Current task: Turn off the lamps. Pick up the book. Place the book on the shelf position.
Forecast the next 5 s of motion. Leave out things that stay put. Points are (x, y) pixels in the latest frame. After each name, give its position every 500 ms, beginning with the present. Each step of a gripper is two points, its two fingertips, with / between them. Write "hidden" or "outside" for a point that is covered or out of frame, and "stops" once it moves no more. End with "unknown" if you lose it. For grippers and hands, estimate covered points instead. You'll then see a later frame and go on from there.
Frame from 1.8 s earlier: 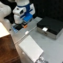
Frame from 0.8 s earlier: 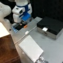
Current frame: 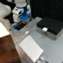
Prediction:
gripper: (21, 23)/(26, 19) (21, 24)/(26, 19) (21, 23)/(26, 19) (21, 23)/(26, 19) (22, 22)/(27, 19) (22, 22)/(26, 18) (22, 21)/(25, 19) (23, 21)/(23, 21) (23, 22)/(23, 22) (24, 22)/(24, 22) (26, 24)/(26, 24)

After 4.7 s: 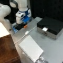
gripper: (25, 23)/(25, 23) (26, 24)/(26, 24) (26, 26)/(26, 26) (27, 28)/(27, 28) (28, 28)/(28, 28) (28, 30)/(28, 30) (28, 31)/(28, 31) (29, 31)/(29, 31) (29, 31)/(29, 31) (29, 31)/(29, 31) (28, 29)/(28, 29)

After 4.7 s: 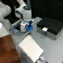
gripper: (28, 30)/(28, 30) (28, 29)/(28, 29) (28, 27)/(28, 27) (26, 24)/(26, 24) (26, 23)/(26, 23) (26, 23)/(26, 23) (25, 23)/(27, 21) (25, 22)/(29, 18) (26, 22)/(31, 18) (30, 22)/(35, 17) (34, 23)/(39, 18)

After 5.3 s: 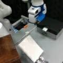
gripper: (36, 24)/(41, 20) (38, 30)/(43, 25) (38, 32)/(42, 30) (37, 32)/(40, 32) (34, 33)/(37, 33) (33, 32)/(35, 34) (34, 33)/(34, 35) (35, 35)/(34, 38) (35, 35)/(34, 38) (35, 36)/(33, 39) (34, 37)/(33, 39)

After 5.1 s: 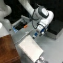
gripper: (34, 37)/(33, 39) (34, 38)/(34, 38) (34, 38)/(34, 38) (35, 36)/(34, 38) (35, 36)/(34, 38) (34, 37)/(33, 40) (34, 38)/(33, 41) (33, 38)/(32, 41) (31, 38)/(30, 41) stops

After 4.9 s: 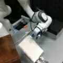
white spiral notebook: (31, 48) (31, 48) (31, 48) (32, 48) (32, 48) (32, 48) (33, 49) (33, 49) (34, 50) (34, 50) (35, 51)
gripper: (31, 38)/(30, 41) (31, 38)/(30, 41) (31, 38)/(30, 40) (31, 39)/(30, 39) (31, 39)/(31, 39) (31, 39)/(30, 39) (30, 38)/(30, 39) (30, 37)/(29, 40) (30, 37)/(29, 40) (30, 38)/(29, 40) (30, 40)/(29, 40)

